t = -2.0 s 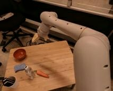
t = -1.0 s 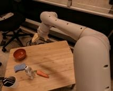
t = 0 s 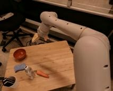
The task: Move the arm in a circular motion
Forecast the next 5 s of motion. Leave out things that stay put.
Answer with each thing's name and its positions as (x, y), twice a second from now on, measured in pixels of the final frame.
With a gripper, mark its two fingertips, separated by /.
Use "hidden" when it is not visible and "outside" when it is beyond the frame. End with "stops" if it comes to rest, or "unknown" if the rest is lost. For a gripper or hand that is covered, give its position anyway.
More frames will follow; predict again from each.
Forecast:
robot's right gripper: (32, 42)/(44, 40) (32, 42)/(44, 40) (32, 43)/(44, 41) (40, 44)/(52, 43) (54, 42)/(65, 43) (59, 35)/(71, 36) (48, 33)/(59, 32) (35, 36)/(46, 33) (25, 44)/(36, 39) (25, 52)/(35, 47) (32, 56)/(44, 51)

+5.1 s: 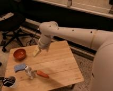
robot's right gripper: (34, 57)/(45, 51) (50, 51)/(62, 48) (64, 40)/(77, 40) (57, 31)/(68, 31) (43, 32)/(54, 30) (27, 37)/(37, 33) (20, 49)/(31, 41) (34, 59)/(46, 53) (58, 50)/(72, 49) (75, 36)/(89, 37) (52, 31)/(64, 30)

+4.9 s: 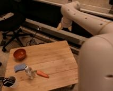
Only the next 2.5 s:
robot's right gripper: (56, 31)/(68, 30) (36, 33)/(46, 29) (22, 37)/(31, 31) (18, 48)/(27, 40) (32, 60)/(43, 53) (42, 55)/(53, 50)

